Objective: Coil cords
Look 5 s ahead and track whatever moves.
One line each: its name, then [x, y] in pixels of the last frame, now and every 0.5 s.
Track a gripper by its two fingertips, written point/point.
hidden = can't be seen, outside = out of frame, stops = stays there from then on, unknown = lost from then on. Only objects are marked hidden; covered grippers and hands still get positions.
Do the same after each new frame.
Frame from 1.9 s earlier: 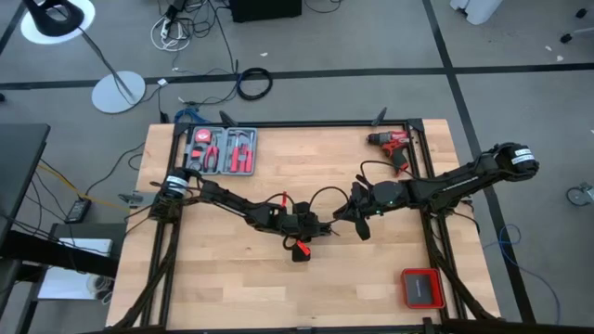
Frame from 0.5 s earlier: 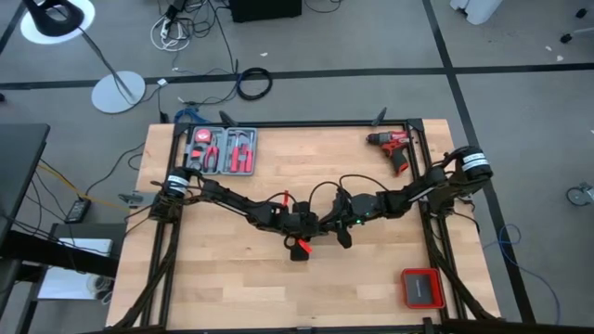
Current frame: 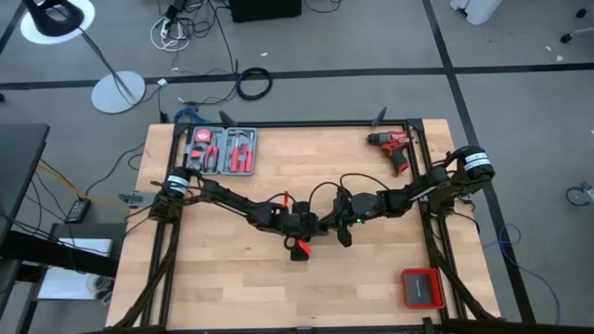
robot's left gripper: [315, 233]/[315, 233] [314, 227]/[314, 234] [308, 227]/[308, 234] [306, 219]/[307, 226] [310, 225]/[310, 232] [315, 232]/[315, 239] [305, 228]/[305, 234] [302, 224]/[302, 233] [303, 225]/[303, 233] [306, 224]/[306, 232] [316, 224]/[317, 232]

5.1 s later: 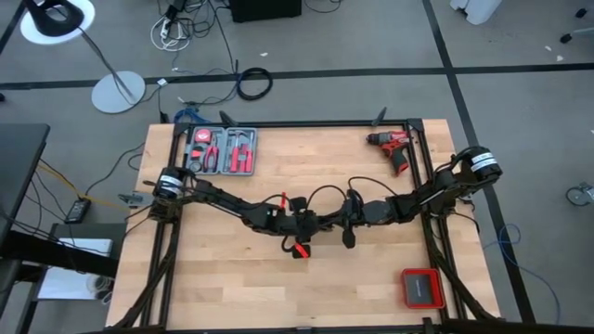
robot's left gripper: [315, 225]/[316, 233] [307, 220]/[307, 228] [311, 218]/[310, 228] [314, 227]/[313, 236] [294, 215]/[294, 224] [287, 218]/[286, 228] [269, 214]/[268, 224] [265, 202]/[265, 212] [266, 204]/[265, 214] [248, 228]/[244, 237] [233, 225]/[229, 234]
robot's right gripper: [325, 219]/[325, 219] [325, 222]/[325, 221] [326, 223]/[326, 222] [326, 223]/[326, 221] [327, 228]/[327, 225] [331, 228]/[331, 221] [338, 217]/[337, 210] stops

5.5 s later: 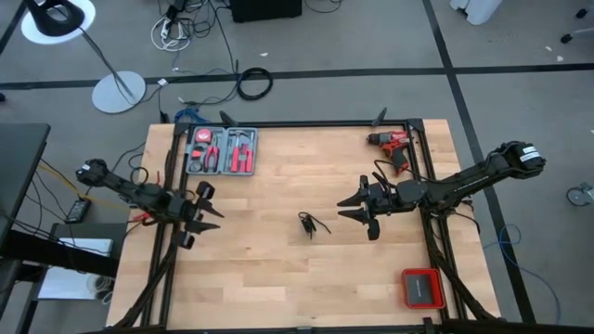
robot's right gripper: [338, 212]/[337, 205] [338, 212]/[337, 205] [347, 204]/[346, 197] [361, 198]/[359, 192] [376, 197]/[373, 190] stops

